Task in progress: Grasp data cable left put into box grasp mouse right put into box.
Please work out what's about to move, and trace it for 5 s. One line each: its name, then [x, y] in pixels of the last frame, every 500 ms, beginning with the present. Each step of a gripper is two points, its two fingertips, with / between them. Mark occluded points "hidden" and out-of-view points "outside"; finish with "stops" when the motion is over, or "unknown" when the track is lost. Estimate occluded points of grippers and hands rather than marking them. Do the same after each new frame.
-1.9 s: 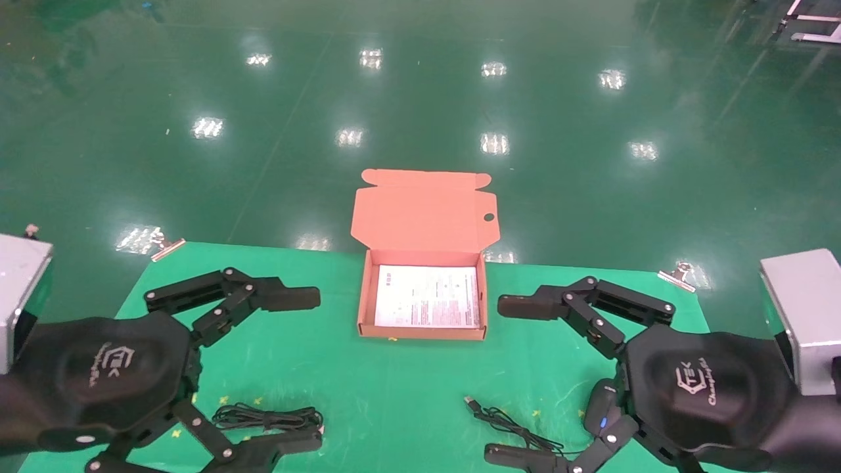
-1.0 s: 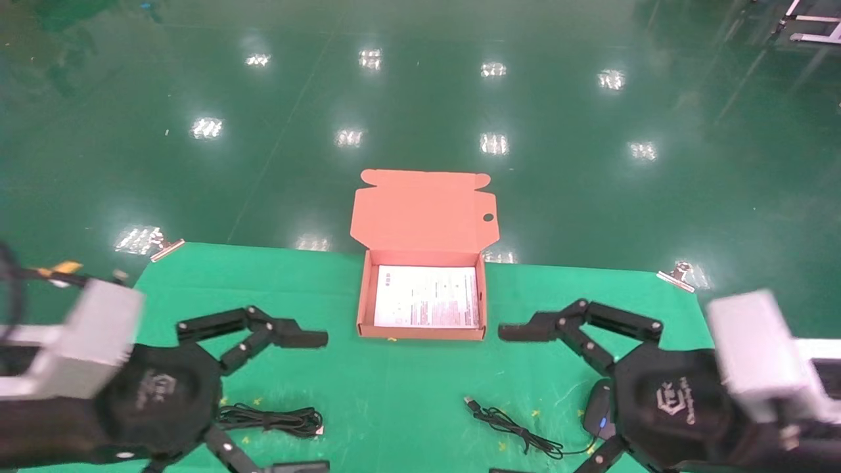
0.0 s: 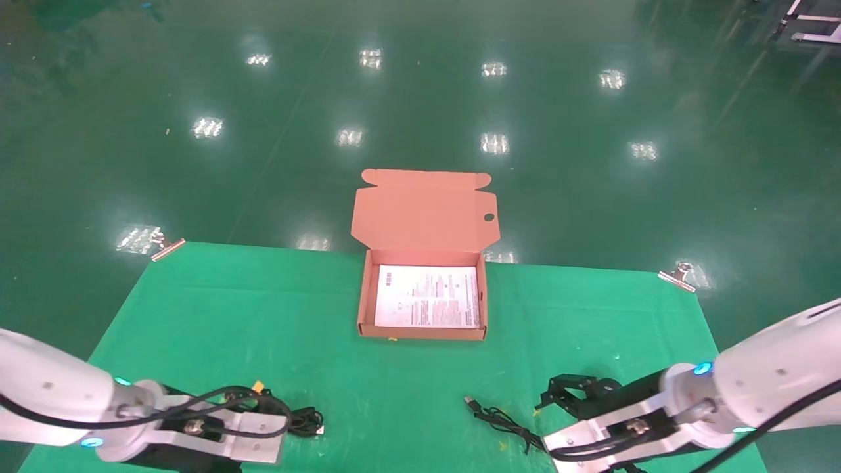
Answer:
coiled black data cable: [268, 419] [268, 419] [268, 419] [268, 419] [269, 420] [270, 409] [276, 354] [282, 299] [304, 194] [295, 140] [260, 139]
black wired mouse: [601, 411] [601, 411] [601, 411] [601, 411] [601, 411] [598, 402] [584, 356] [571, 310] [487, 202] [432, 158] [427, 199]
robot's left gripper: outside/[277, 431] [262, 470]/[269, 414] [265, 462]/[264, 410] [265, 458]/[263, 409] [267, 454]/[266, 414] [269, 444]/[268, 424] [269, 435]/[269, 427] [274, 338]/[274, 331] [303, 195]/[302, 188] [287, 152]/[286, 145] [239, 155]/[237, 148]
robot's right gripper: outside/[548, 419] [564, 470]/[544, 412] [541, 468]/[529, 412] [537, 467]/[526, 414] [534, 461]/[525, 419] [529, 450]/[525, 430] [528, 440]/[527, 434] [541, 286]/[541, 283] [464, 100]/[465, 96] [419, 68]/[420, 65] [404, 110]/[405, 106]

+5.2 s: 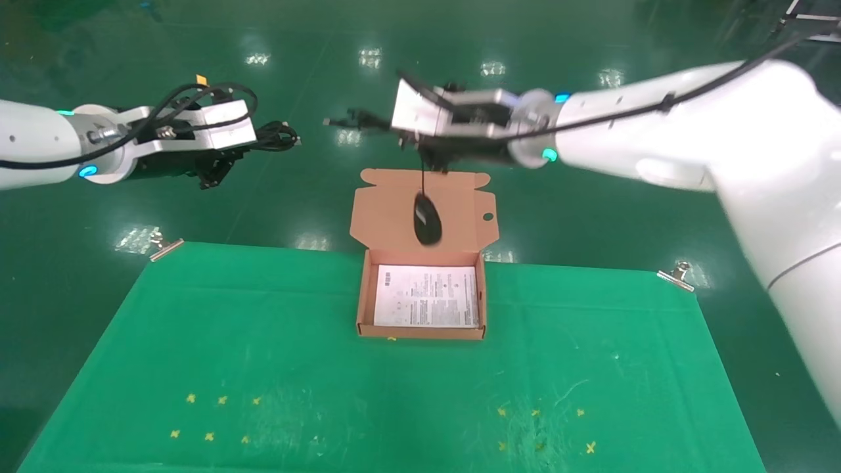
coiled black data cable: [247, 138] [247, 138] [247, 138] [292, 168] [336, 197] [379, 227] [412, 259] [425, 277] stops
black wired mouse: [426, 218] [396, 273] [392, 300] [398, 303] [405, 306] [410, 309] stops
robot's left gripper: [234, 155]/[232, 147] [234, 155]/[232, 148] [234, 155]/[232, 148] [236, 156]/[234, 148] [296, 186]/[294, 179] [388, 253]/[388, 247] [418, 280]/[417, 274] [418, 280]/[417, 273] [416, 255]/[414, 235] [414, 271]/[404, 235] [410, 300]/[389, 252]
robot's right gripper: [400, 140]/[401, 137] [382, 214]/[383, 211] [393, 240]/[394, 238] [418, 253]/[419, 251] [440, 249]/[444, 241] [537, 229]/[550, 202] [582, 234]/[605, 190] [585, 236]/[611, 187] [589, 205]/[612, 151] [566, 231]/[588, 177] [519, 296]/[541, 243]

